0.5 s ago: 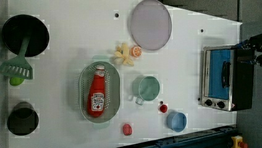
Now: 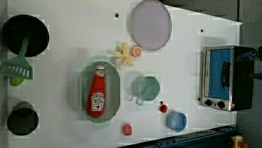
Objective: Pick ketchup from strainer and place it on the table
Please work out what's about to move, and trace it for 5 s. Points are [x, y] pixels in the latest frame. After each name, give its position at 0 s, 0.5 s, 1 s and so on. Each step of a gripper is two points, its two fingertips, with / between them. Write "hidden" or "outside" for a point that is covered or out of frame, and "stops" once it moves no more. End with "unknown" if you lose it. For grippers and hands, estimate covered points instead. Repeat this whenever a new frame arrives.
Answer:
red ketchup bottle: [97, 93] [97, 93] [97, 93] [97, 93] [97, 93] [97, 93] [97, 92] [105, 90] [121, 80] [151, 55] [190, 41]
black robot gripper: [237, 58]/[248, 76] [179, 85]/[198, 95] [121, 112]/[147, 114] [98, 110]/[120, 112] [90, 102]/[110, 104] [87, 102]/[107, 104] [88, 100]/[105, 102] [96, 98]/[113, 100] [111, 90]/[129, 92] [139, 65]/[158, 69] [181, 46]/[195, 53]

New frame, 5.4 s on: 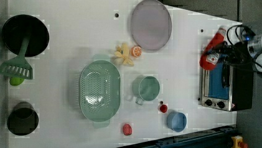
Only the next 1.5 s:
red ketchup bottle: [212, 51] [201, 68] [179, 70] [172, 73]
black robot gripper: [206, 52]/[218, 60] [195, 69]/[205, 76] [174, 72]/[185, 77] [178, 65]/[189, 72]

